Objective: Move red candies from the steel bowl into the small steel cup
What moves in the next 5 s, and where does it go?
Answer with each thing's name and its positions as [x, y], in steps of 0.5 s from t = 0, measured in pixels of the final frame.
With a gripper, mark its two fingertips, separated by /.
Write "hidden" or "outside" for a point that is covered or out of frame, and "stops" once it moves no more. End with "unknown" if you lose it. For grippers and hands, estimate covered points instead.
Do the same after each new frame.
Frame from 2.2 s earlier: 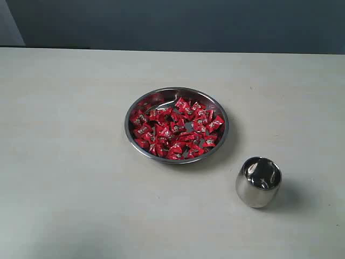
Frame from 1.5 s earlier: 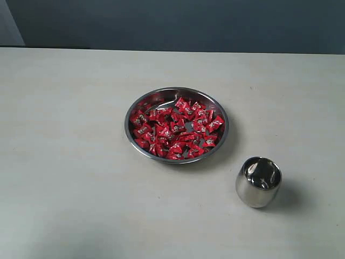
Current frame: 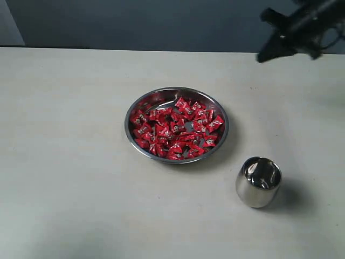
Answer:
red wrapped candy: [164, 132] [164, 132] [164, 132] [164, 132] [165, 131] [171, 133] [176, 128] [178, 127] [178, 129] [177, 132] [175, 133]
red wrapped candy: [178, 126] [178, 126] [178, 126] [178, 126] [178, 126] [184, 126] [185, 124] [185, 124] [184, 123] hidden hidden
red wrapped candy: [161, 140] [161, 140] [161, 140] [161, 140] [161, 140] [167, 142] [170, 143] [170, 142] [165, 138] [160, 133] [159, 133]
robot's right gripper: [254, 53]/[254, 53] [197, 5]/[197, 5] [161, 105]/[174, 97] [157, 120]/[171, 113] [146, 131]/[162, 124] [156, 140]/[172, 132] [168, 131]/[169, 131] [165, 102]/[165, 102] [170, 123]/[181, 115] [168, 136]/[181, 127] [169, 140]/[175, 136]

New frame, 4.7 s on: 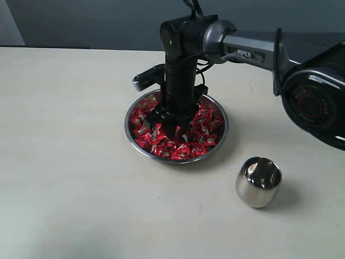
red wrapped candy: [177, 132] [174, 134] hidden [264, 165] [262, 169] [258, 180] stops
red wrapped candy: hidden hidden [183, 126] [183, 126] [183, 126] [183, 126] [183, 126] [183, 126] hidden [177, 103] [207, 113]
robot's right gripper: [165, 140]/[179, 131] [172, 137]/[173, 137] [190, 115]/[190, 115] [265, 160]/[265, 159] [258, 165]/[268, 159] [224, 128]/[237, 122] [170, 95]/[182, 91] [172, 122]/[189, 113] [177, 130]/[191, 122] [181, 110]/[182, 110] [196, 107]/[197, 107]

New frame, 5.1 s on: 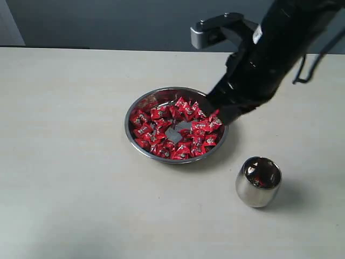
red wrapped candy: [214, 115] hidden [264, 182] stops
red wrapped candy: [185, 133] [185, 133] [185, 133] [185, 133] [185, 133] hidden [178, 127] hidden hidden [263, 182] [264, 180]
robot's right gripper: [215, 119]/[216, 118] [253, 169]/[256, 168] [229, 137]/[248, 129] [183, 122]/[196, 118] [168, 134]/[184, 128] [176, 138]/[186, 132] [180, 123]/[180, 123] [225, 129]/[226, 129] [257, 163]/[258, 163] [255, 167]/[271, 159] [179, 110]/[196, 104]

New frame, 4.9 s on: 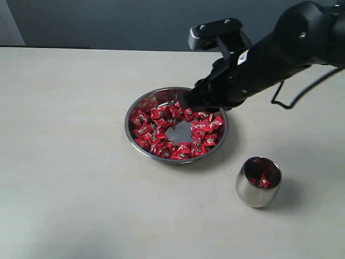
red wrapped candy: [160, 134] [160, 134] [166, 123] [178, 100] [243, 119] [267, 148] hidden [259, 176] stops
robot's right gripper: [188, 107]/[203, 102] [152, 127]/[169, 122] [157, 132]/[157, 132] [166, 94]/[166, 94] [248, 124]/[248, 124] [271, 154]/[271, 154] [265, 164]/[266, 163] [236, 135]/[254, 128] [184, 81]/[200, 75] [167, 114]/[181, 106] [161, 123]/[177, 113]

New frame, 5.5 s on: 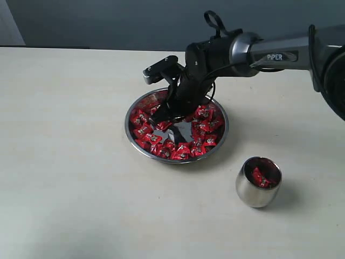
red wrapped candy: hidden hidden hidden [276, 161] hidden hidden hidden [253, 178] stops
red wrapped candy: [164, 126] [164, 126] [164, 126] [164, 126] [164, 126] [164, 126] [164, 126] [164, 126] hidden hidden [164, 77]
robot's right gripper: [170, 121]/[172, 120] [170, 97]/[170, 97] [210, 107]/[211, 107] [281, 172]/[281, 172] [268, 174]/[268, 174] [253, 174]/[271, 167] [211, 90]/[230, 86] [169, 107]/[184, 101] [155, 128]/[168, 123] [160, 126]/[160, 126] [163, 83]/[163, 83]

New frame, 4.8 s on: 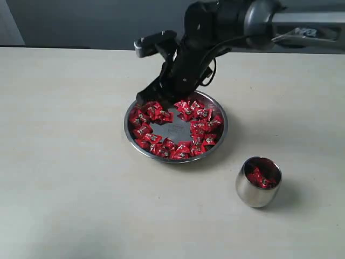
red wrapped candy: hidden [223, 126] [266, 159] [261, 159] [256, 170] [256, 175] [257, 179] stops
robot's right gripper: [161, 106]/[161, 106] [244, 142]/[244, 142] [275, 173]/[276, 173] [260, 175]/[274, 170] [265, 180]/[289, 170] [235, 147]/[259, 140] [175, 92]/[195, 87] [156, 99]/[173, 93] [152, 118]/[168, 113] [159, 108]/[168, 105] [225, 128]/[237, 125]

